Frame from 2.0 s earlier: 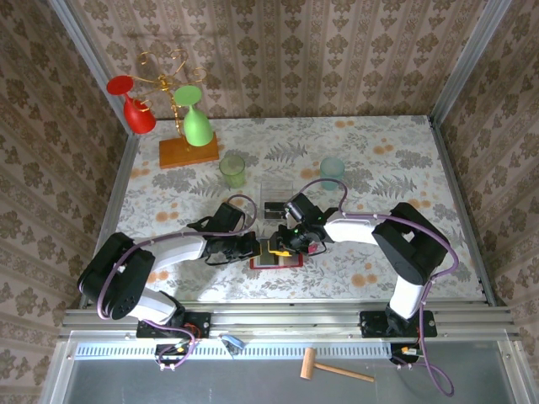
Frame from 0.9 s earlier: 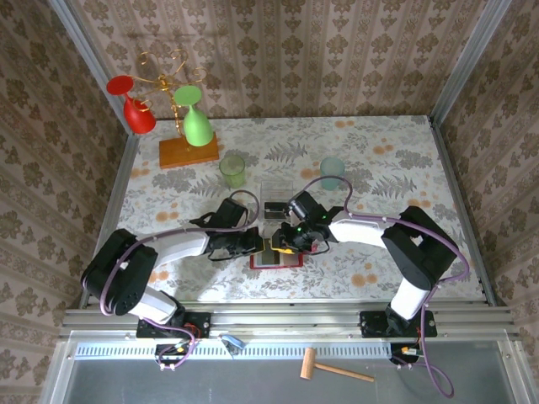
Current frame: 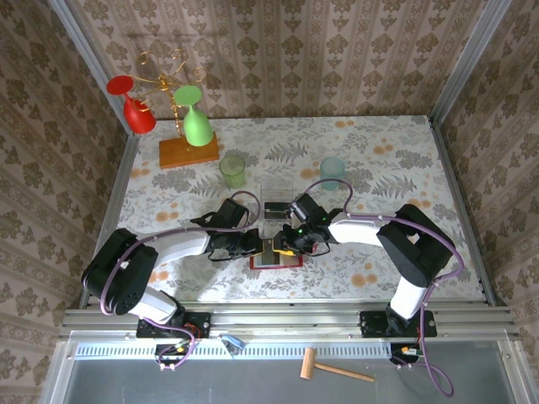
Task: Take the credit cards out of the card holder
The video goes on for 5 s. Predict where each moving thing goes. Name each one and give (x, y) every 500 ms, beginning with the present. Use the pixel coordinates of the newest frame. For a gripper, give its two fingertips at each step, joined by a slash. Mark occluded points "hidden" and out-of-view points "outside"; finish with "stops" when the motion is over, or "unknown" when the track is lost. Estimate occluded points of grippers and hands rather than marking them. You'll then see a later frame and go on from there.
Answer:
black credit card: (271, 252) (272, 252) (275, 251) (278, 251) (280, 251) (283, 250) (285, 250) (284, 251) (285, 249) (288, 241) (291, 234)
robot's left gripper: (262, 250)/(262, 250) (263, 252)/(263, 252) (264, 252)/(264, 252) (263, 252)/(263, 252) (262, 253)/(262, 253) (261, 253)/(261, 253) (257, 251)/(261, 250) stops
robot's right gripper: (275, 249)/(281, 250) (275, 248)/(280, 250) (278, 249)/(281, 251) (282, 248)/(283, 248) (289, 248)/(289, 248) (291, 247)/(292, 247) (292, 246)/(293, 246) (289, 249)/(291, 249) (287, 248)/(289, 249) (291, 247)/(291, 247) (294, 238)/(294, 238)

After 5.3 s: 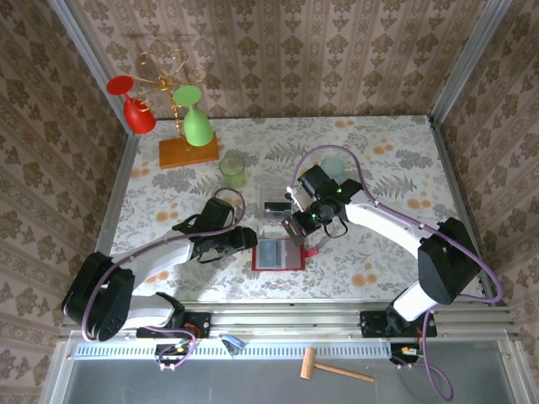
black credit card: (293, 230) (292, 225) (285, 213) (280, 205) stops
robot's left gripper: (247, 244)/(256, 241) (224, 225)/(233, 222) (213, 221)/(222, 217) (212, 218)/(221, 215) (211, 218)/(219, 215) (210, 218)/(218, 215) (210, 218)/(218, 215) (225, 217)/(232, 215) (241, 218)/(248, 216) (244, 221)/(251, 219) (252, 239)/(256, 237)
robot's right gripper: (296, 228)/(296, 228) (294, 222)/(294, 222) (289, 211)/(289, 211) (281, 197)/(281, 197) (279, 195)/(279, 195) (280, 206)/(280, 206) (281, 206)/(281, 202) (281, 207)/(283, 202) (277, 219)/(282, 216) (273, 228)/(279, 229) (271, 233)/(276, 234)

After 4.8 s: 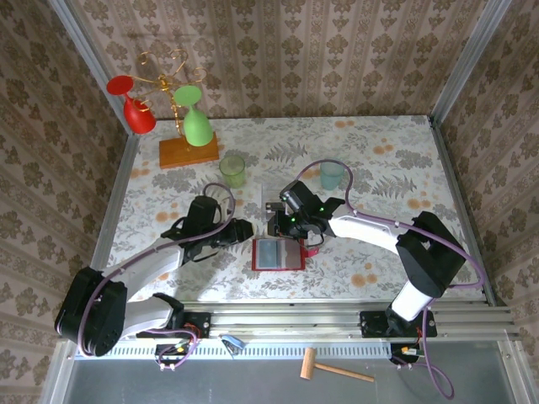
robot's left gripper: (249, 232)/(254, 230) (255, 249)/(258, 247) (254, 254)/(255, 253) (254, 256)/(254, 255) (253, 256)/(253, 256) (253, 256)/(253, 256) (253, 256)/(253, 256) (253, 257)/(253, 257) (252, 251)/(256, 249) (260, 247)/(265, 244) (257, 252)/(263, 249)
robot's right gripper: (270, 232)/(276, 233) (272, 236)/(278, 237) (274, 237)/(279, 238) (273, 242)/(278, 243) (270, 246)/(276, 248) (269, 251)/(275, 253) (270, 252)/(276, 254) (272, 252)/(279, 254) stops

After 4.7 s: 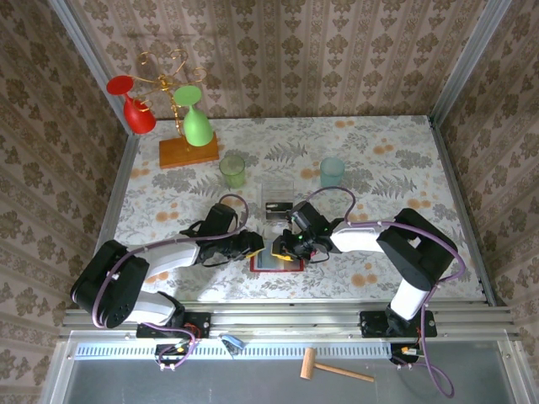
robot's left gripper: (259, 249)/(264, 246) (258, 253)/(264, 250) (262, 252)/(268, 249) (265, 250)/(270, 247) (270, 242)/(275, 239) (281, 243)/(288, 239) (288, 244)/(296, 240) (289, 242)/(296, 239) (270, 242)/(276, 238) (262, 245)/(268, 241) (261, 245)/(267, 242)
robot's right gripper: (274, 252)/(279, 255) (274, 251)/(278, 254) (275, 250)/(279, 253) (275, 250)/(279, 253) (285, 241)/(290, 244) (298, 237)/(303, 240) (303, 239)/(308, 243) (303, 241)/(308, 245) (287, 242)/(292, 245) (275, 247)/(279, 249) (277, 248)/(281, 250)

